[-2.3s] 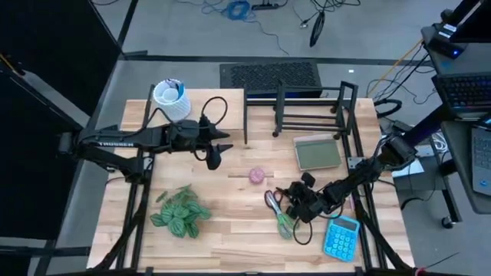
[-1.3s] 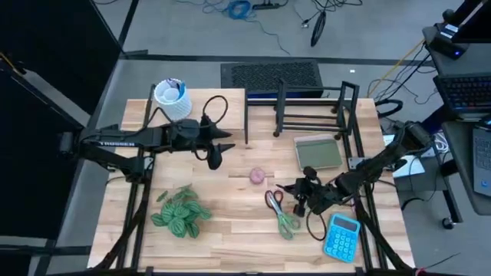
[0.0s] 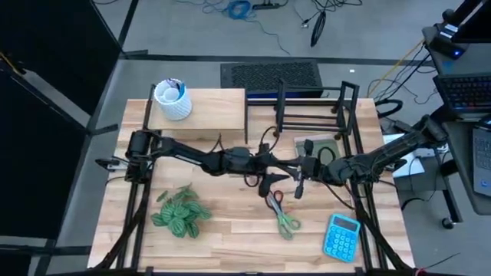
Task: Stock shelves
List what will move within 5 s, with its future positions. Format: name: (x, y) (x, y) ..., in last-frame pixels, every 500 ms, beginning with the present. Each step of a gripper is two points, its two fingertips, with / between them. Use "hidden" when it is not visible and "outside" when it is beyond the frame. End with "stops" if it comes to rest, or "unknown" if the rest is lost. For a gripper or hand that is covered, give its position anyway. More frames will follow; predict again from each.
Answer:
black marker: (285, 166) (285, 167) (282, 167) (256, 146) (225, 113) hidden hidden hidden hidden hidden hidden
left gripper: (290, 164)/(291, 176) (291, 166)/(291, 173) (287, 167)/(287, 171) (262, 145)/(263, 148) (211, 99)/(213, 102) (176, 85)/(179, 87) (172, 89)/(175, 92) (173, 92)/(176, 95) stops
right gripper: (279, 162)/(278, 166) (280, 162)/(280, 168) (283, 163)/(284, 172) (289, 170)/(289, 181) (286, 181)/(287, 193) (276, 187)/(277, 199) stops

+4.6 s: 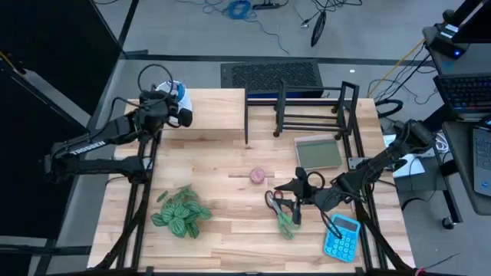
left gripper: (174, 95)/(177, 97) (174, 93)/(177, 97) (173, 92)/(177, 97) (174, 89)/(180, 95) (176, 86)/(185, 94) (175, 88)/(185, 96) (185, 101)/(193, 108) (204, 117)/(208, 127) (222, 134)/(224, 145) (243, 164)/(244, 176) (262, 191)/(261, 204)
right gripper: (274, 188)/(275, 199) (274, 188)/(275, 199) (275, 188)/(275, 199) (275, 188)/(275, 199) (275, 188)/(275, 199) (276, 188)/(276, 199) (280, 188)/(280, 199) (286, 188)/(285, 198) (292, 188)/(291, 198) (289, 198)/(287, 209) (286, 206)/(284, 219)

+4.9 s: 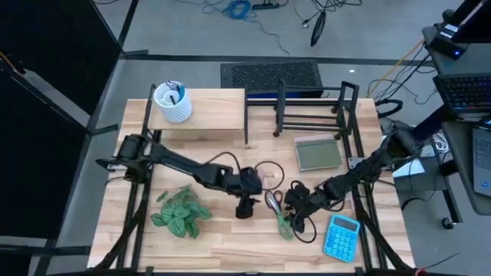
green scissors: (284, 219) (284, 219) (284, 219) (288, 219) (295, 217) (293, 208) (291, 208) (290, 207) (292, 208) (292, 208) (295, 199)
red and black scissors: (276, 206) (276, 206) (275, 206) (272, 209) (267, 220) stops
left gripper: (260, 189)/(259, 201) (272, 203)/(269, 214) (282, 214)/(277, 225) (282, 213)/(278, 222) (281, 205)/(278, 215) (282, 195)/(277, 214) (285, 189)/(276, 214) (285, 191)/(276, 214) (284, 193)/(275, 209) (281, 196)/(278, 202) (281, 191)/(280, 195)
right gripper: (286, 205)/(285, 219) (283, 209)/(281, 221) (281, 213)/(279, 223) (282, 216)/(281, 220) (287, 213)/(286, 218) (284, 206)/(283, 210) (280, 201)/(280, 204) (279, 199)/(279, 203) (279, 197)/(281, 202) (287, 186)/(291, 193) (297, 178)/(303, 188)

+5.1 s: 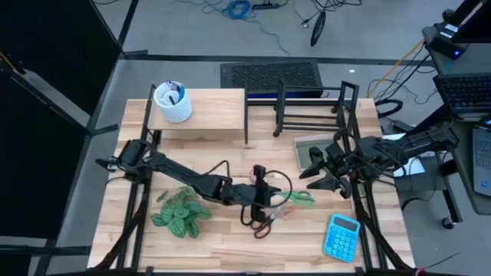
green scissors: (295, 197) (281, 177) (275, 170) (275, 169) (273, 171) (272, 172) (272, 172) (271, 172) (268, 169) stops
left gripper: (282, 190)/(280, 194) (266, 175)/(265, 178) (261, 169)/(260, 172) (261, 168)/(260, 171) (259, 170)/(259, 173) (259, 171)/(259, 174) (260, 171)/(260, 175) (259, 172)/(260, 176) (258, 169)/(259, 176) (255, 166)/(257, 177) (258, 162)/(259, 173)
right gripper: (299, 177)/(306, 187) (305, 175)/(312, 186) (300, 169)/(303, 181) (291, 168)/(289, 182) (281, 166)/(280, 181) (275, 168)/(276, 182) (269, 170)/(270, 180) (266, 170)/(266, 175) (262, 168)/(262, 172) stops

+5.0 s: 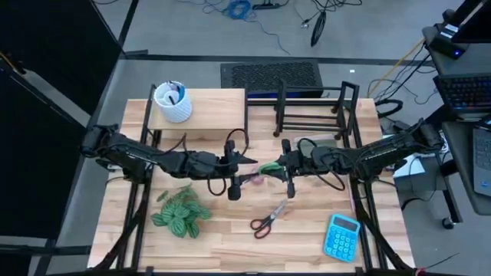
green scissors: (266, 168) (266, 167) (266, 167) (261, 159) (251, 145) (196, 94) (155, 64) (151, 69) (156, 69) (166, 74) (164, 86)
left gripper: (258, 162)/(259, 173) (262, 163)/(263, 173) (263, 166)/(264, 172) (258, 159)/(259, 163) (250, 143)/(252, 147) (193, 96)/(197, 98) (153, 71)/(156, 72) (150, 74)/(155, 74) (156, 74)/(160, 74) (164, 77)/(169, 78) (157, 74)/(168, 76)
right gripper: (261, 167)/(261, 172) (261, 167)/(261, 172) (261, 167)/(261, 172) (269, 165)/(269, 173) (281, 162)/(282, 174) (277, 161)/(276, 175) (265, 166)/(264, 180) stops

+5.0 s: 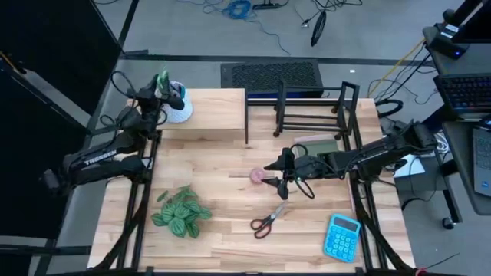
green scissors: (164, 86) (165, 92) (166, 98) stops
left gripper: (157, 74)/(168, 76) (166, 77)/(178, 84) (175, 81)/(188, 91) (208, 113)/(217, 126) (234, 159)/(238, 172) (243, 183)/(244, 197) (245, 196)/(244, 210) (244, 205)/(243, 218) (244, 212)/(242, 225) stops
right gripper: (263, 168)/(262, 180) (270, 179)/(271, 192) (277, 190)/(280, 204) (277, 200)/(281, 213) (277, 201)/(281, 214) (278, 205)/(281, 219) (278, 208)/(281, 222) (276, 211)/(280, 224) stops

